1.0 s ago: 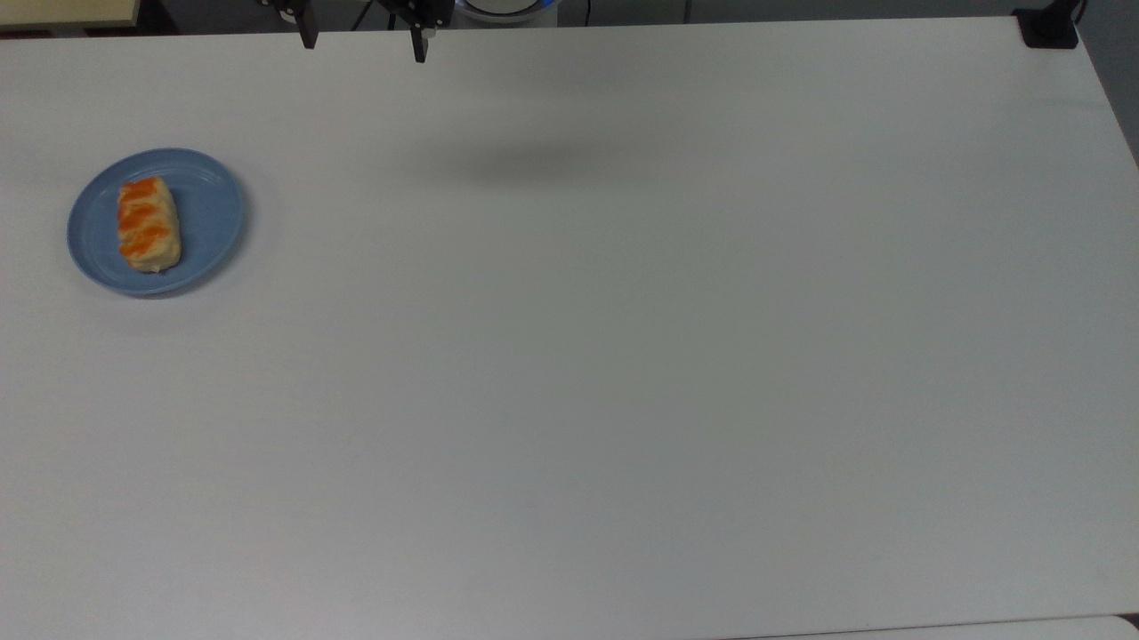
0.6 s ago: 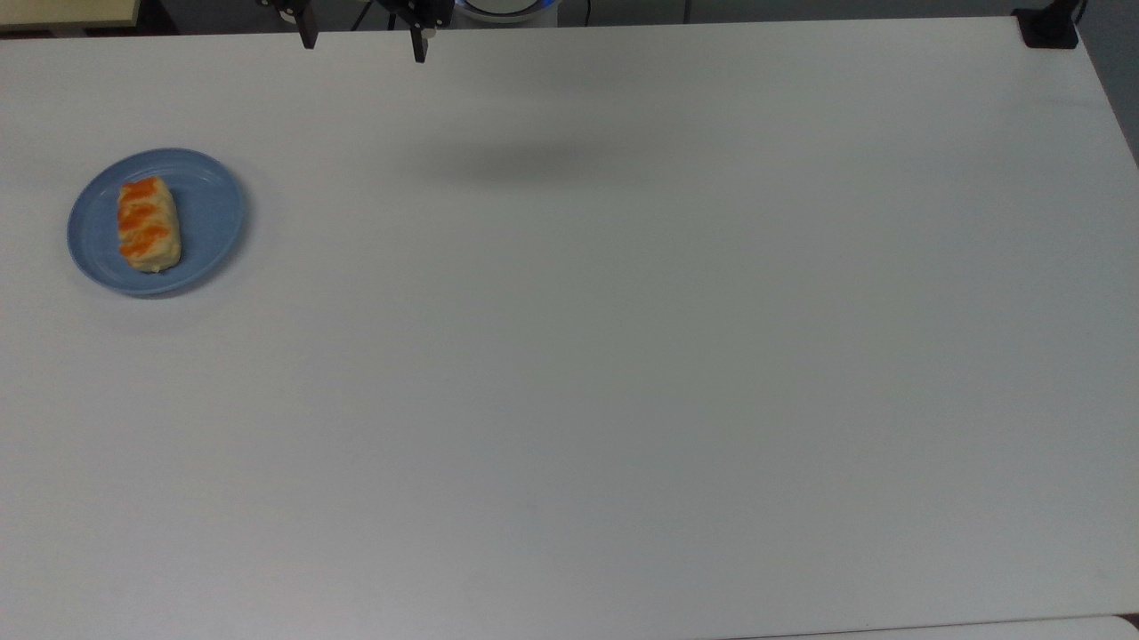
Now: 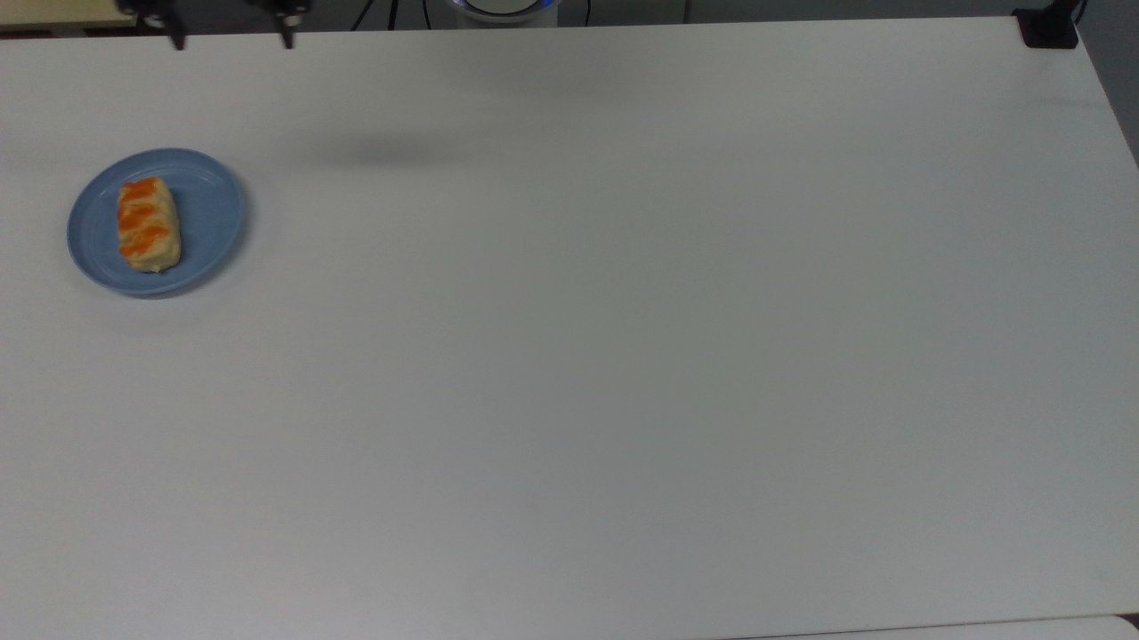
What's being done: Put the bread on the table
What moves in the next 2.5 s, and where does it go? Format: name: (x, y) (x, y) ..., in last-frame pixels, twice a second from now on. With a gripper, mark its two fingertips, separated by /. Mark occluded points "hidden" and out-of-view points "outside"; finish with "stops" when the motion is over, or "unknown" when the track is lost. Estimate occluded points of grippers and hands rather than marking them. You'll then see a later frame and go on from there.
toasted bread: (150, 224) (150, 224) (150, 224) (151, 226) (225, 234) (312, 264)
gripper: (185, 45)/(285, 45) (89, 167)/(174, 170) (105, 231)/(183, 232) (139, 239)/(167, 239) (197, 234)/(224, 235) (300, 272)/(340, 275)

